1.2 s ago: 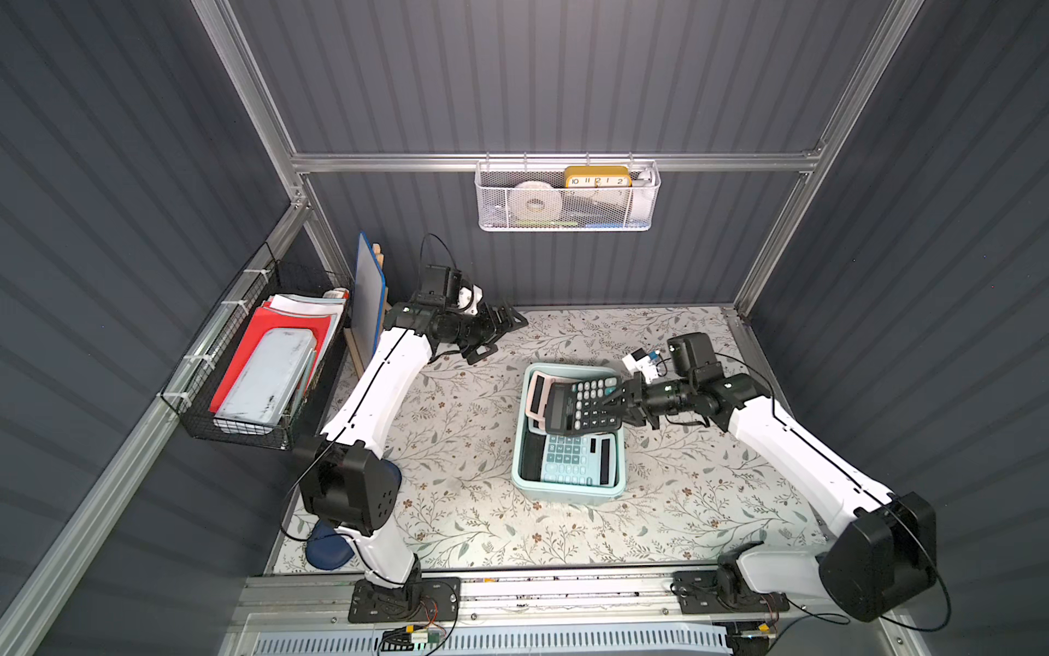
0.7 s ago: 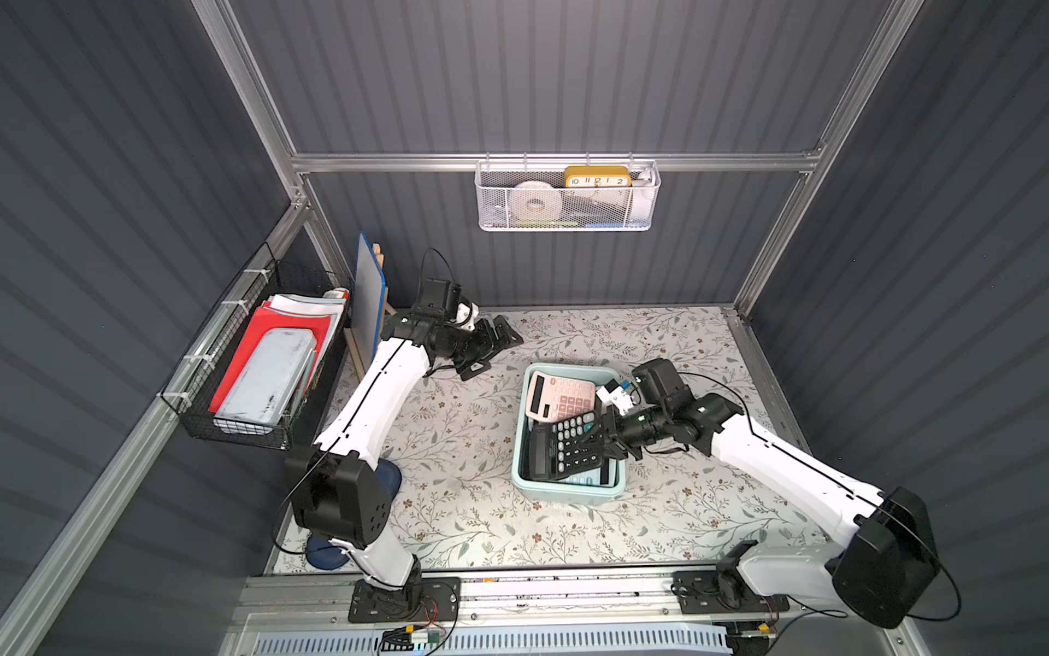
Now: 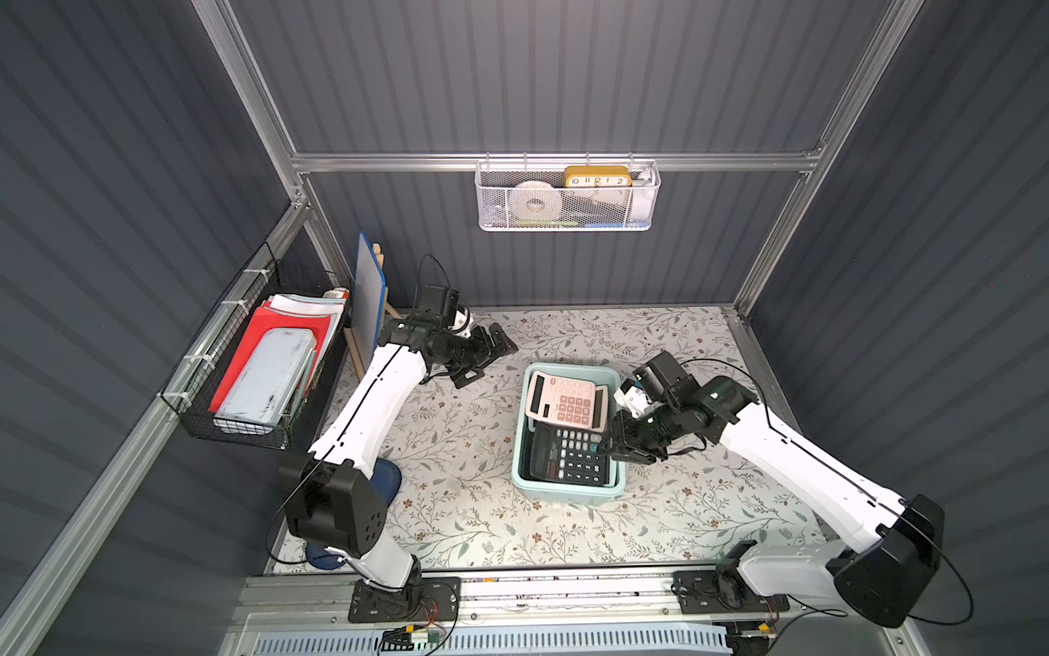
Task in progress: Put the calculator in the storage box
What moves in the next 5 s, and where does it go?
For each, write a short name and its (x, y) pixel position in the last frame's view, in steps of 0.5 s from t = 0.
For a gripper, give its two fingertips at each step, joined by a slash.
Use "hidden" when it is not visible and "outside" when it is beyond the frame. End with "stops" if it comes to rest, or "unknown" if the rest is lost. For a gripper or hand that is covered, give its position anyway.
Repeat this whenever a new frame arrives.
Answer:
left gripper: (516, 348)/(483, 376) (513, 355)/(481, 384) (517, 357)/(485, 387) (522, 360)/(490, 389) (524, 362)/(495, 390) (519, 360)/(489, 388) (503, 361)/(473, 387) (479, 384)/(465, 403) (469, 395)/(464, 413) (462, 404)/(464, 423) (452, 406)/(459, 426)
right gripper: (605, 436)/(611, 453) (599, 442)/(603, 457) (588, 440)/(593, 455) (604, 417)/(612, 432) (614, 412)/(634, 427) (600, 395)/(621, 409) (615, 391)/(635, 405) (645, 392)/(658, 409) (662, 397)/(669, 417) (677, 404)/(678, 425) (691, 409)/(686, 431)

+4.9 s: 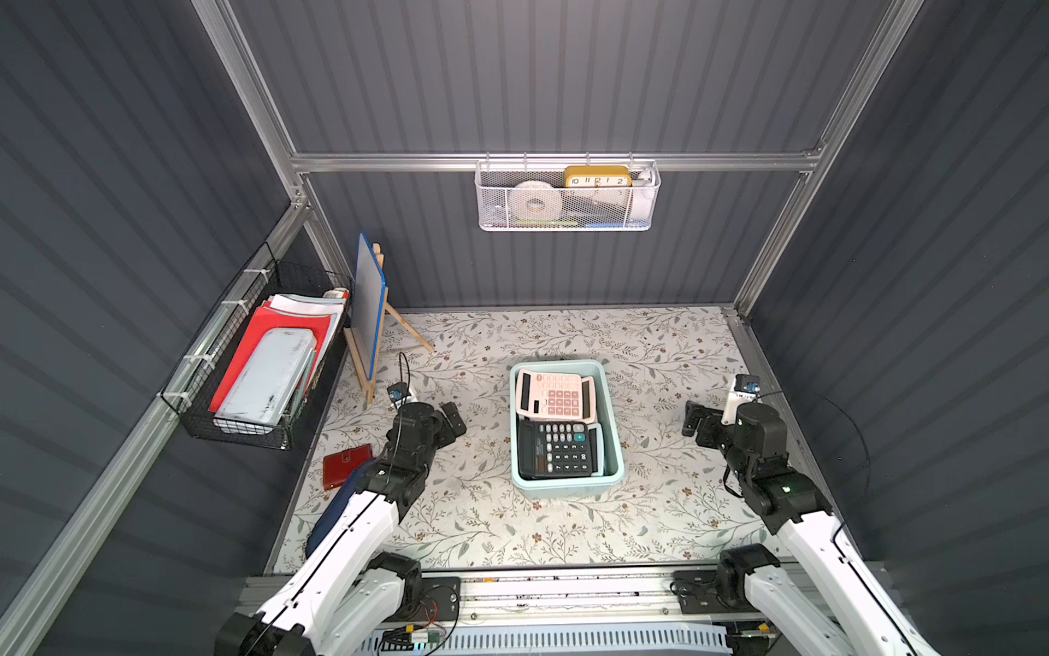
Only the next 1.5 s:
left gripper: (457, 410)/(464, 430) (439, 397)/(448, 417) (421, 395)/(429, 417) (421, 397)/(429, 418)

